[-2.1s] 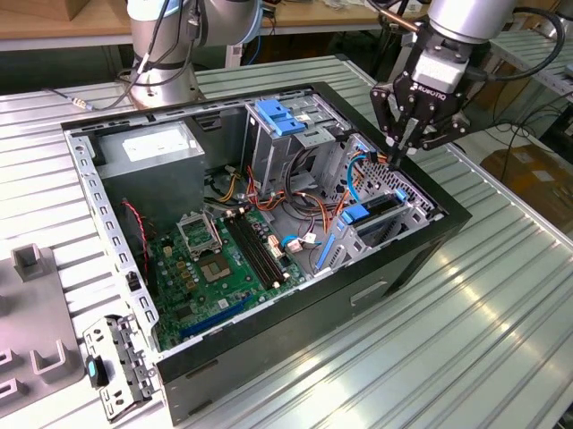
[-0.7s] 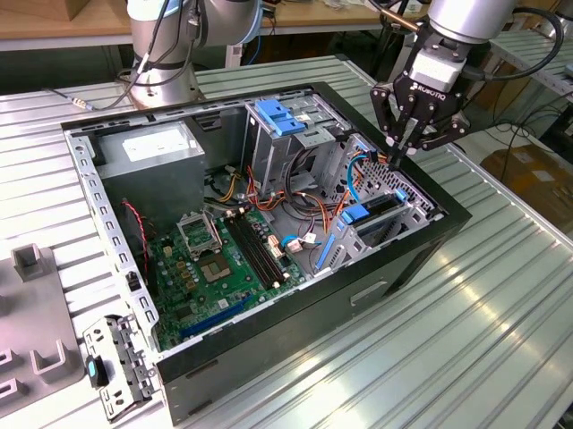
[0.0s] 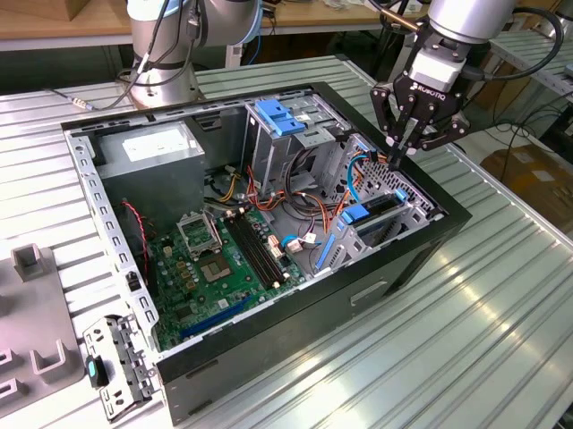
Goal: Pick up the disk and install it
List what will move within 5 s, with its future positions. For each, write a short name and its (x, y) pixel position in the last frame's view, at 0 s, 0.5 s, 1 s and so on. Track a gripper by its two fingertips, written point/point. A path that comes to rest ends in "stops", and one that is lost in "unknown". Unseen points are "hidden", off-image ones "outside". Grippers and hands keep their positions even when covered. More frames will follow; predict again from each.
multicoloured power cable with black plug: (380, 160) (379, 160) (379, 160) (378, 160) (378, 160) (378, 160) (376, 161) (372, 164) stops
gripper: (394, 158)/(398, 160) (393, 158)/(398, 160) (393, 159)/(397, 161) (393, 159)/(397, 161) (393, 159)/(397, 161) (393, 159)/(397, 162) (391, 161)/(395, 164) (388, 164)/(391, 167) stops

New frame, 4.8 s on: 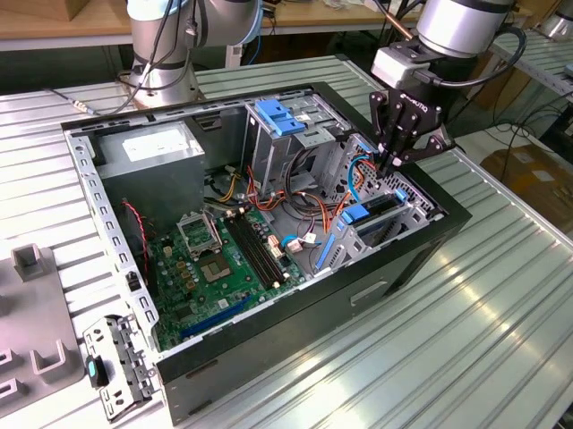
multicoloured power cable with black plug: (371, 167) (371, 167) (370, 168) (368, 171) (370, 175) (371, 178) stops
gripper: (386, 168)/(389, 170) (386, 168)/(389, 170) (385, 168)/(388, 170) (383, 171)/(386, 174) (388, 180)/(391, 183) (386, 183)/(389, 186) (386, 185)/(389, 188) stops

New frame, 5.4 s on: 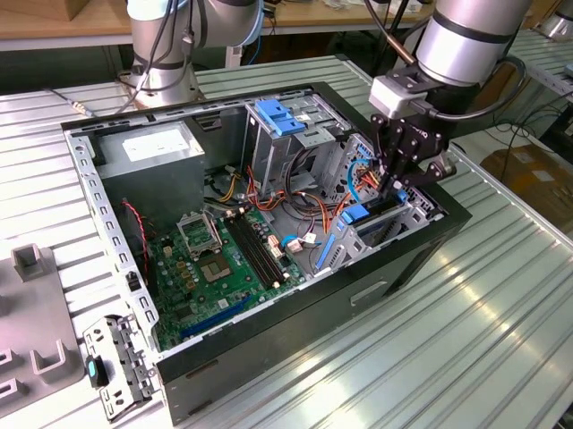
gripper: (387, 189)/(390, 192) (386, 191)/(389, 194) (386, 191)/(389, 194) (387, 185)/(393, 192) (390, 188)/(390, 188) (390, 188)/(391, 188) (391, 187)/(391, 187) (391, 187)/(391, 187) (388, 188)/(388, 188) (390, 181)/(390, 182) (396, 170)/(396, 171)

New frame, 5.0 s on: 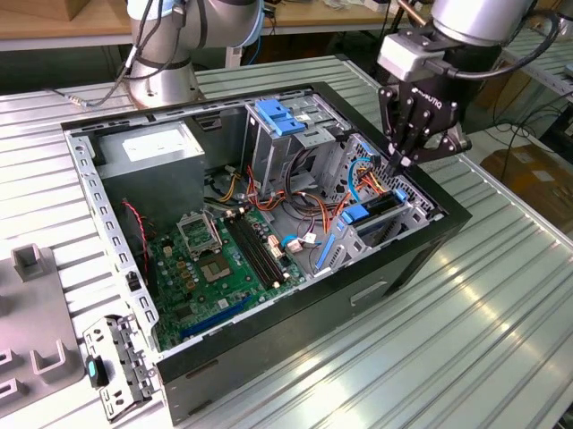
gripper: (396, 170)/(396, 171) (405, 154)/(405, 155) (409, 147)/(409, 148) (406, 148)/(407, 148) (403, 149)/(403, 149) (394, 155)/(394, 156) (385, 152)/(385, 153) (381, 150)/(381, 150) stops

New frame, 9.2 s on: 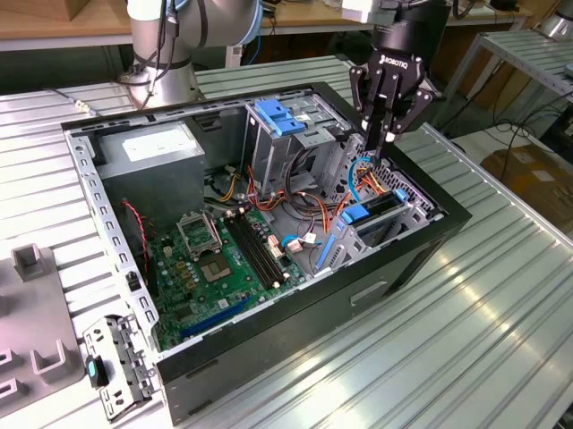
gripper: (373, 150)/(382, 155) (371, 153)/(383, 159) (369, 159)/(381, 165) (372, 166)/(375, 167) (376, 182)/(379, 184) (377, 185)/(380, 188) (379, 189)/(382, 192) stops

